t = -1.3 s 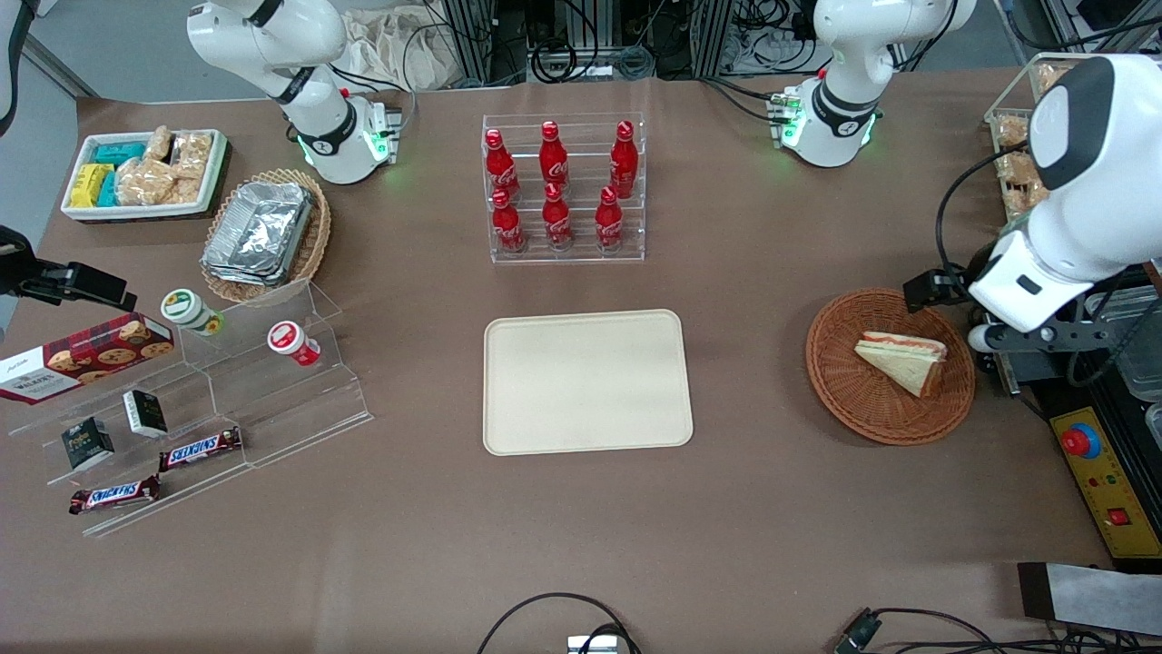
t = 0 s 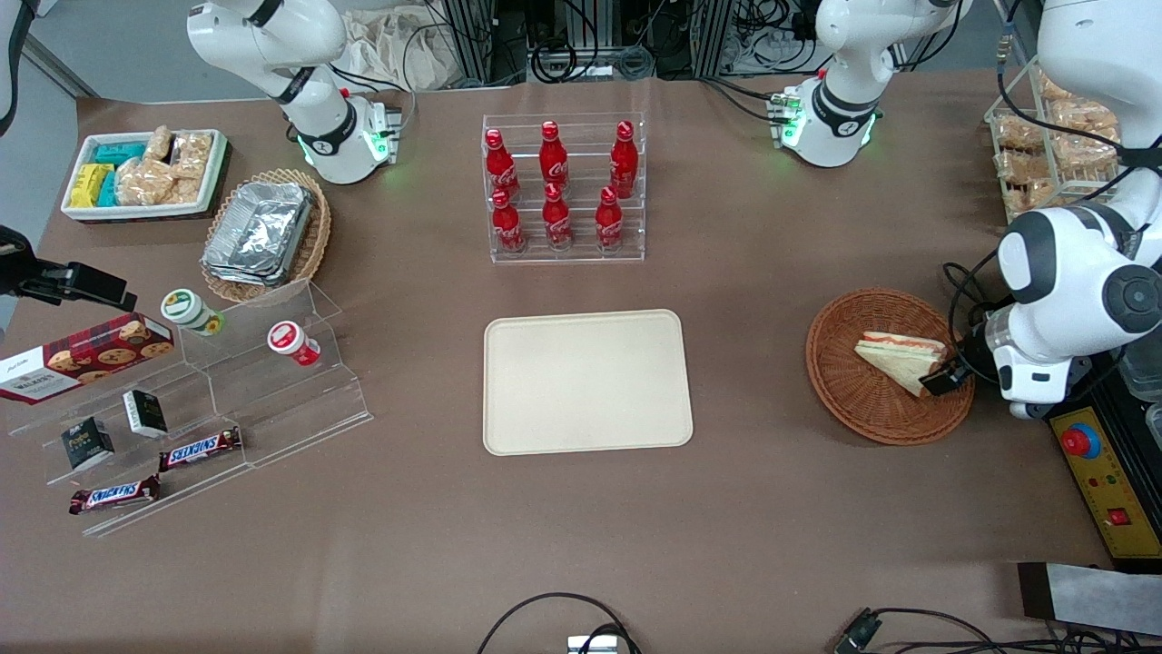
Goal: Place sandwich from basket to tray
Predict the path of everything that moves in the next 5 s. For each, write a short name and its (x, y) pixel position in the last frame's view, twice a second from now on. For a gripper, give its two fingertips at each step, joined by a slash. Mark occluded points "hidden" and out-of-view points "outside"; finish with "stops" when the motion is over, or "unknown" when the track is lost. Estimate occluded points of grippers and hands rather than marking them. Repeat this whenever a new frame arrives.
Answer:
wrapped triangular sandwich: (904, 360) (904, 360) (909, 359) (921, 357) (933, 354) (845, 354) hidden hidden hidden hidden hidden
right gripper: (933, 387)/(941, 360) (922, 381)/(931, 355) (921, 378)/(931, 352) (935, 377)/(945, 352) (949, 376)/(958, 352) (850, 371)/(855, 344) (771, 372)/(777, 346) (716, 378)/(729, 360) (661, 384)/(682, 373) (649, 385)/(674, 374) (672, 383)/(698, 370)

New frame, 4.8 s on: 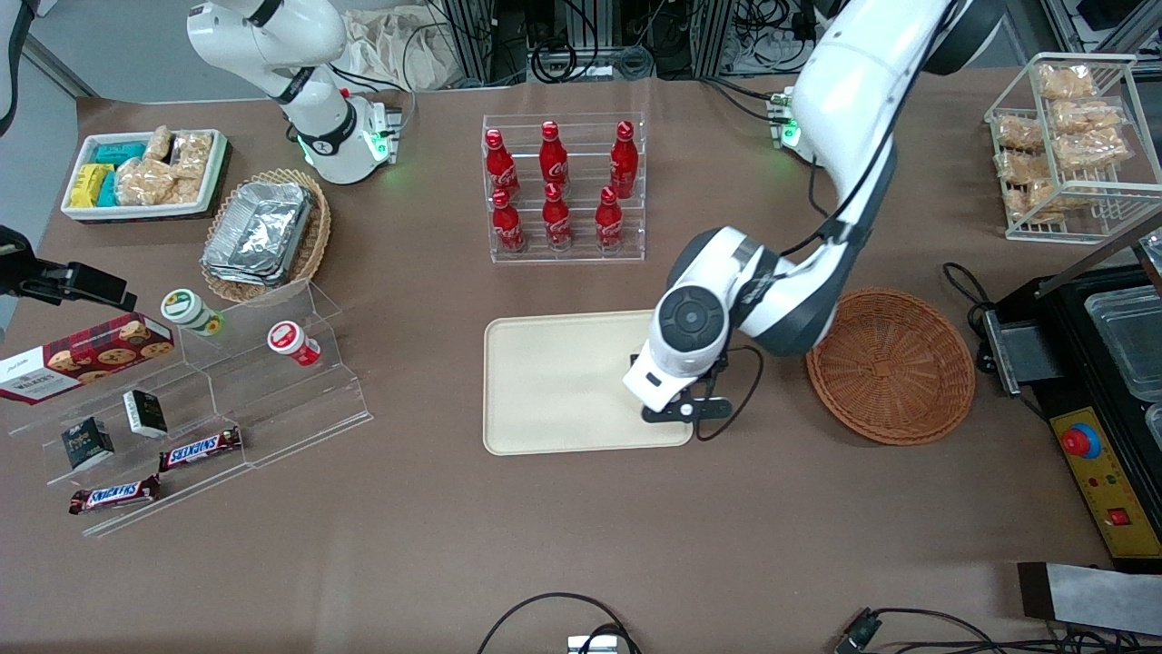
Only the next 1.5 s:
right gripper: (650, 385)/(677, 372) (736, 366)/(757, 350) (868, 329)/(880, 305) (982, 329)/(986, 300)

